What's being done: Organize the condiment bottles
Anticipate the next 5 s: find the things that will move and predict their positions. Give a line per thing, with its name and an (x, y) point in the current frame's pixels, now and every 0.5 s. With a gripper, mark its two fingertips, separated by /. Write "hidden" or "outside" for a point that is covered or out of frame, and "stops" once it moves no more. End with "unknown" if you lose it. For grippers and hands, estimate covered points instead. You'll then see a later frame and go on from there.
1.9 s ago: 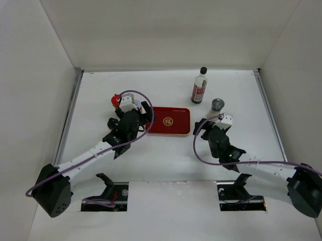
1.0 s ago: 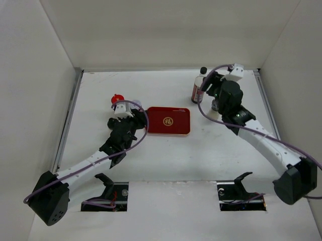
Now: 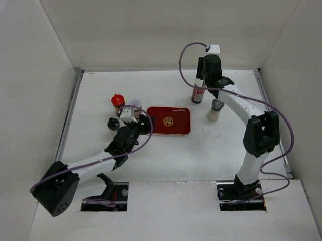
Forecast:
tall clear bottle with red label: (199, 87) (202, 84) (189, 96) (184, 102) stops
robot's left gripper: (143, 117)/(154, 117) (142, 117)/(153, 116) (141, 117)/(153, 116) (141, 117)/(152, 116) (139, 116)/(151, 115) (131, 107)/(146, 103) (129, 107)/(143, 104) (129, 108)/(143, 105) (129, 107)/(141, 104) (131, 105)/(142, 104) (146, 100)/(158, 99)
robot's right gripper: (200, 70)/(207, 70) (202, 69)/(209, 69) (185, 78)/(192, 77) (181, 86)/(188, 85) (178, 86)/(192, 85) (189, 88)/(203, 88) (194, 116)/(207, 117) (190, 119)/(203, 118) (189, 120)/(202, 119) stops

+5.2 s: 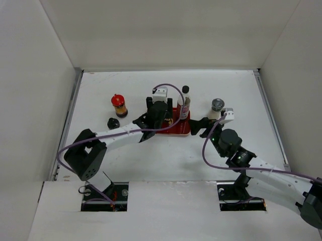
robot's left gripper: (157, 105)/(169, 106) (163, 107)/(174, 108) (161, 106)/(172, 107) (159, 101)/(175, 102) (121, 98)/(137, 94) (109, 103)/(125, 98) (113, 103)/(124, 100) (117, 100)/(128, 98) (143, 99)/(155, 99) (150, 101)/(162, 102) (148, 105)/(159, 105)

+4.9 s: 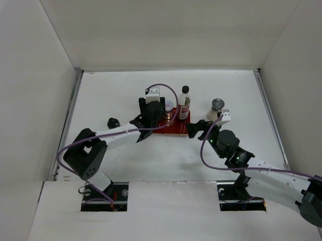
black-capped white shaker: (115, 128) (115, 128) (115, 128) hidden hidden hidden hidden hidden hidden (162, 121) (162, 121)
robot's left gripper: (148, 105)/(160, 105) (145, 104)/(162, 103) (132, 104)/(144, 102) (108, 127)/(124, 121) (109, 127)/(119, 123) (131, 120)/(143, 119) (153, 119)/(165, 121) (155, 116)/(167, 118) (151, 116)/(169, 119) (130, 118)/(148, 116) (126, 126)/(142, 121)
robot's right gripper: (186, 123)/(200, 122) (186, 123)/(200, 122) (192, 122)/(195, 122) (186, 123)/(200, 122) (186, 123)/(199, 122) (187, 123)/(198, 122) (189, 122)/(201, 122) (189, 123)/(201, 122) (192, 115)/(207, 116) (209, 99)/(226, 104) (210, 99)/(227, 103)

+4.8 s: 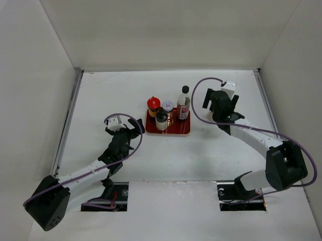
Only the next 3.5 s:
grey-topped salt grinder: (215, 110) (215, 110) (194, 123) (179, 122) (177, 122) stops
robot's left gripper: (124, 124)/(140, 119) (127, 125)/(142, 120) (121, 124)/(137, 118) (119, 125)/(134, 118) (119, 125)/(134, 118) (119, 125)/(135, 117) (117, 120)/(134, 112) (115, 120)/(132, 112)
robot's right gripper: (210, 100)/(226, 104) (212, 101)/(224, 104) (190, 113)/(203, 113) (175, 115)/(187, 113) (169, 114)/(184, 112) (198, 106)/(216, 108) (208, 117)/(223, 124) (204, 120)/(218, 126)

